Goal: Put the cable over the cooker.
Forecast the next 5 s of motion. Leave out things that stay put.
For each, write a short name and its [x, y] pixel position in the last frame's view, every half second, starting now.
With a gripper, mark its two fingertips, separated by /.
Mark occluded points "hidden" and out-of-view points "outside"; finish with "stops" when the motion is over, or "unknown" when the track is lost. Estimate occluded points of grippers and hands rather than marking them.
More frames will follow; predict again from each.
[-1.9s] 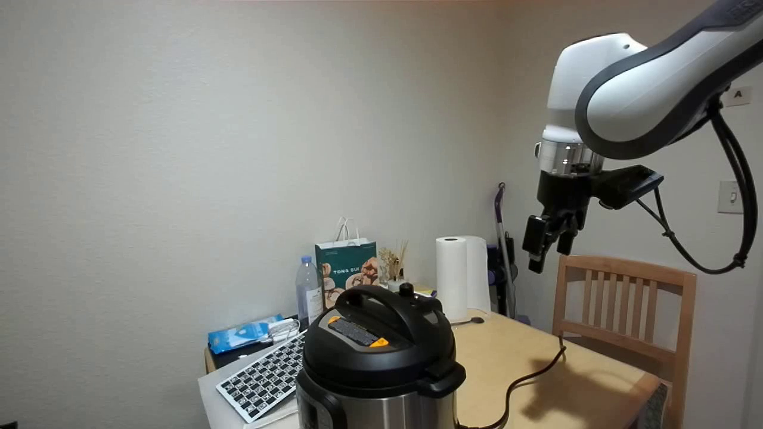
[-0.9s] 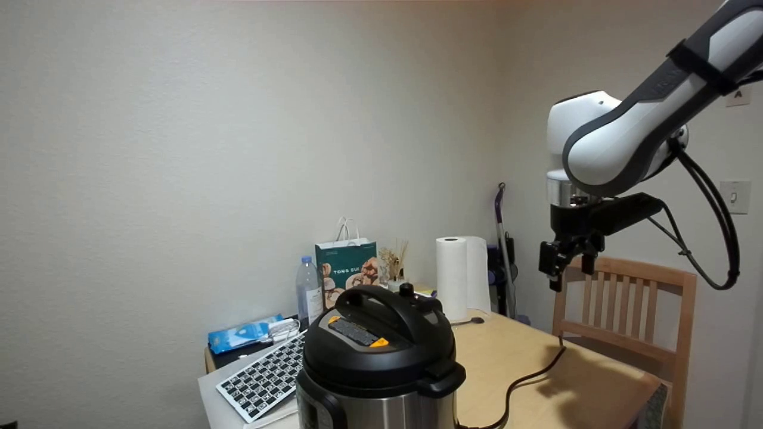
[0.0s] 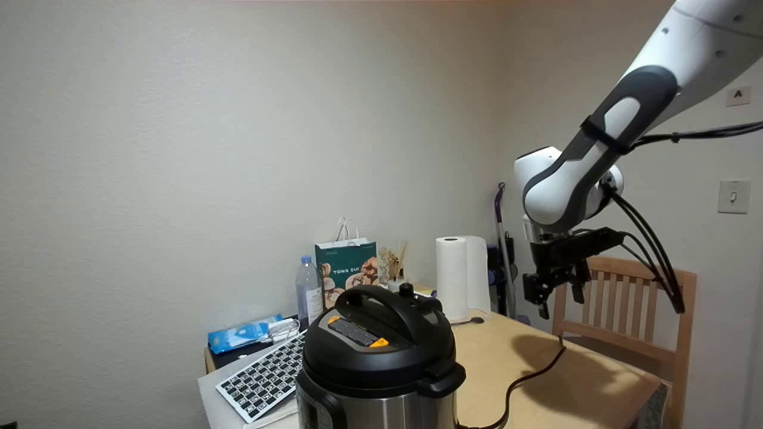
black power cable: [520, 381] [520, 381] [520, 381] [520, 381] [520, 381] [520, 381] [520, 381] [520, 379] [521, 376] [517, 359] [511, 343]
gripper: [579, 302]/[547, 316] [570, 316]/[540, 330] [589, 328]/[553, 341] [606, 346]/[567, 358] [591, 345]/[551, 351] [590, 350]/[551, 356] [580, 354]/[544, 360] [567, 357]/[543, 361] [555, 359]/[549, 360] [537, 326]/[533, 326] [527, 309]/[523, 309]

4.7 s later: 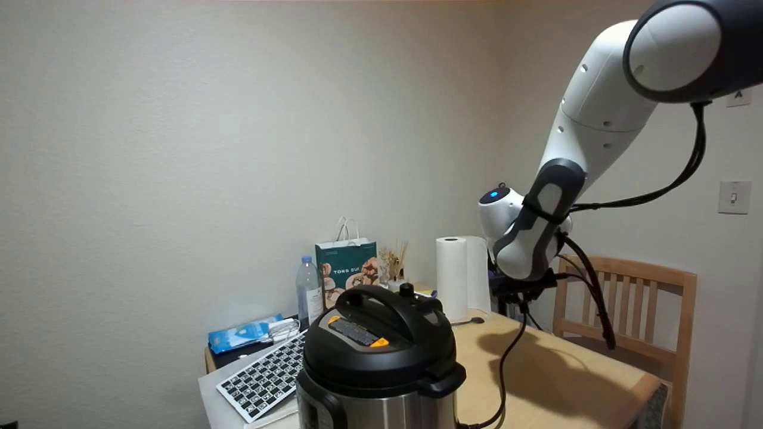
black power cable: [513, 344] [510, 342] [484, 331] [473, 327] [454, 318] [447, 318] [437, 319] [439, 318] [453, 316] [478, 327] [484, 328]
gripper: [527, 310]/[523, 311] [526, 308]/[522, 308] [479, 284]/[475, 286] [471, 282]/[468, 283] [445, 260]/[442, 262] [441, 262]/[438, 264] [404, 264]/[401, 267] [407, 261]/[404, 264] [443, 261]/[439, 262] [493, 253]/[489, 254] [491, 254]/[486, 255]

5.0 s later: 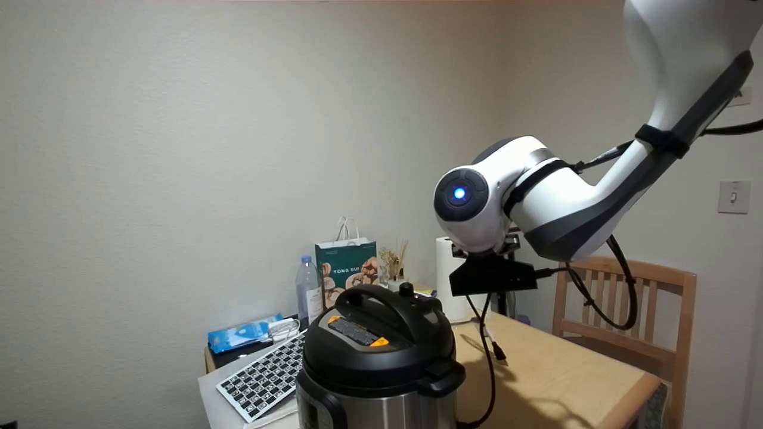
black power cable: [484, 328] [457, 300] [458, 306] [452, 317] [455, 334] [473, 343] [482, 348] stops
gripper: [491, 254]/[486, 255] [468, 227]/[464, 226] [468, 239]/[464, 238] [436, 244]/[432, 245] [398, 235]/[385, 238] [395, 205]/[361, 212] [432, 231]/[390, 239] [466, 261]/[426, 270] [455, 240]/[414, 245] [473, 175]/[427, 172] [476, 172]/[429, 168]

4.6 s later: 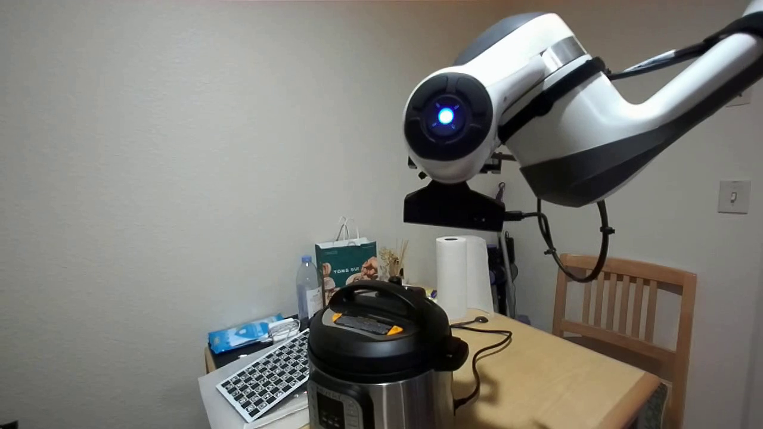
gripper: [477, 167]/[430, 164] [475, 172]/[428, 169] [464, 176]/[421, 160] [471, 176]/[427, 160] [500, 206]/[462, 187] [543, 236]/[507, 217] [524, 236]/[489, 217] [517, 239]/[481, 224] [514, 240]/[479, 225] [500, 249]/[467, 237] [501, 257]/[469, 246]

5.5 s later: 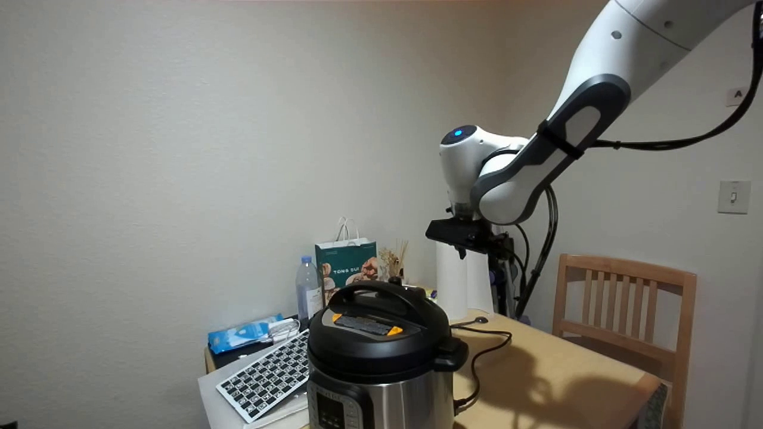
gripper: [497, 266]/[465, 257] [493, 287]/[462, 281] [500, 294]/[469, 289] [495, 309]/[467, 304] [484, 319]/[458, 315] [481, 319]/[455, 315] [462, 320]/[435, 316] [466, 325]/[440, 322] [486, 323]/[462, 319] [484, 326]/[460, 321] [470, 324]/[447, 318]

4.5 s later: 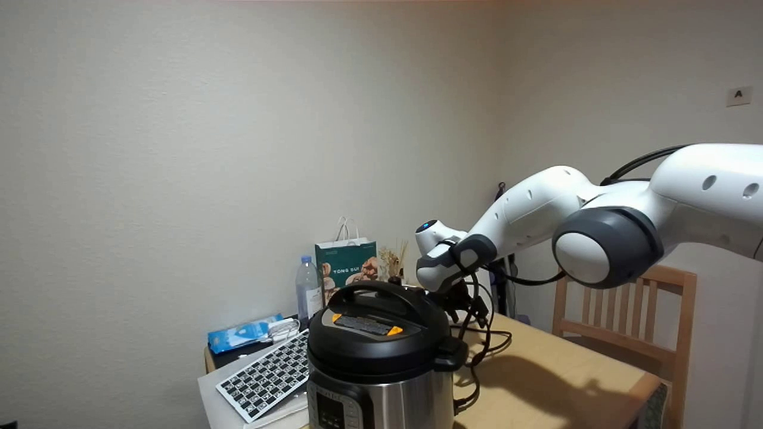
gripper: [483, 326]/[459, 321] [470, 324]/[446, 318] [468, 325]/[444, 319] [462, 331]/[436, 326] [473, 351]/[445, 351] [468, 354]/[449, 354] [455, 351]/[440, 349] [451, 353]/[448, 353] [462, 353]/[449, 352] [464, 354]/[449, 352] [458, 353]/[455, 353]

